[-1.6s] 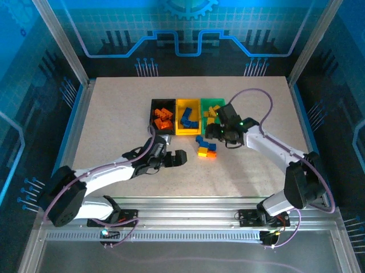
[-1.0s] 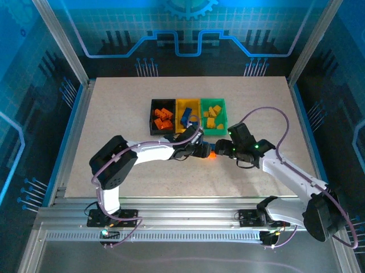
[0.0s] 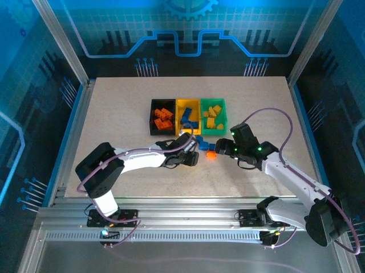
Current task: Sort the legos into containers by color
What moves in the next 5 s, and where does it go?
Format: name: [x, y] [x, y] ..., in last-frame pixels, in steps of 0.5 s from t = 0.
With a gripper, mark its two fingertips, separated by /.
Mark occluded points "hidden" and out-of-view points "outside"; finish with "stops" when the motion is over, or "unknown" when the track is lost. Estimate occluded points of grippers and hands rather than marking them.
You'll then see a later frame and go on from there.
orange lego brick: [212, 154] [212, 154] [212, 154] [212, 154] [212, 154] [212, 154] hidden hidden hidden [157, 116] [157, 116]
robot's left gripper: [183, 155]/[194, 158] [185, 156]/[192, 157] [208, 110]/[216, 110] [210, 108]/[224, 110] [205, 107]/[224, 109] [169, 150]/[186, 151] [156, 159]/[173, 157] [149, 158]/[167, 155] [134, 159]/[151, 153] [136, 162]/[153, 156] [137, 162]/[155, 158]
robot's right gripper: [219, 146]/[235, 151] [222, 146]/[237, 150] [223, 150]/[238, 155] [223, 150]/[238, 156] [222, 150]/[237, 155] [211, 155]/[228, 159] [206, 153]/[221, 155] [207, 152]/[216, 153] [175, 128]/[184, 127] [152, 113]/[164, 112] [158, 116]/[173, 115]

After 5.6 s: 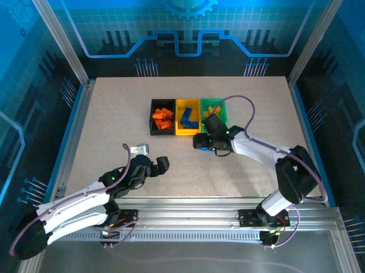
blue lego brick: [204, 146] [202, 147] [196, 152] [196, 154] [196, 154] hidden hidden hidden [194, 114] stops
robot's left gripper: [147, 162]/[165, 159] [150, 162]/[167, 160] [150, 162]/[168, 160] [151, 163]/[168, 160] [151, 162]/[168, 160] [154, 163]/[172, 160] stops
robot's right gripper: [197, 143]/[214, 143] [191, 141]/[206, 140] [176, 149]/[189, 144] [188, 149]/[202, 145] [195, 153]/[201, 151] [185, 116]/[192, 115] [182, 110]/[193, 110] [190, 115]/[206, 116] [204, 148]/[218, 148] [208, 148]/[217, 148] [201, 138]/[207, 138]

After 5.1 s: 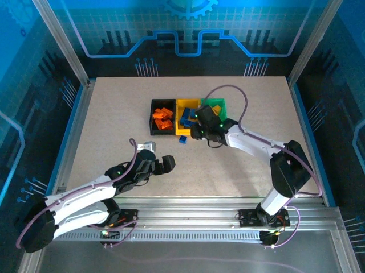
small blue lego brick: [183, 139] [183, 139] [183, 139] [183, 139] hidden hidden hidden hidden hidden hidden [188, 120]
robot's left gripper: [154, 162]/[172, 159] [155, 163]/[172, 162] [164, 158]/[182, 159] [175, 147]/[190, 152] [177, 140]/[188, 143] [179, 142]/[185, 144] [184, 135]/[190, 136] [183, 113]/[194, 113] [174, 112]/[193, 112] [113, 129]/[135, 124] [106, 134]/[126, 129]
robot's right gripper: [195, 131]/[201, 131] [180, 112]/[190, 112] [184, 110]/[199, 111] [209, 120]/[225, 123] [215, 118]/[231, 121] [217, 119]/[232, 122] [220, 127]/[235, 131] [221, 129]/[237, 133] [223, 129]/[241, 133] [234, 134]/[253, 141] [236, 138]/[256, 145]

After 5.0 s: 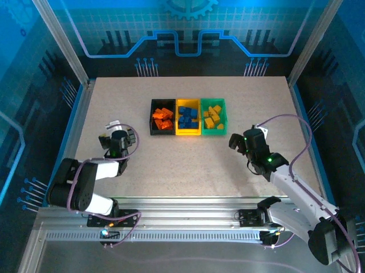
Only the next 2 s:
robot's left gripper: [106, 134]/[125, 129] [114, 129]/[134, 127] stops
robot's right gripper: [236, 138]/[256, 145] [241, 132]/[263, 135] [241, 132]/[261, 132] [237, 130]/[256, 128] [237, 130]/[256, 128]

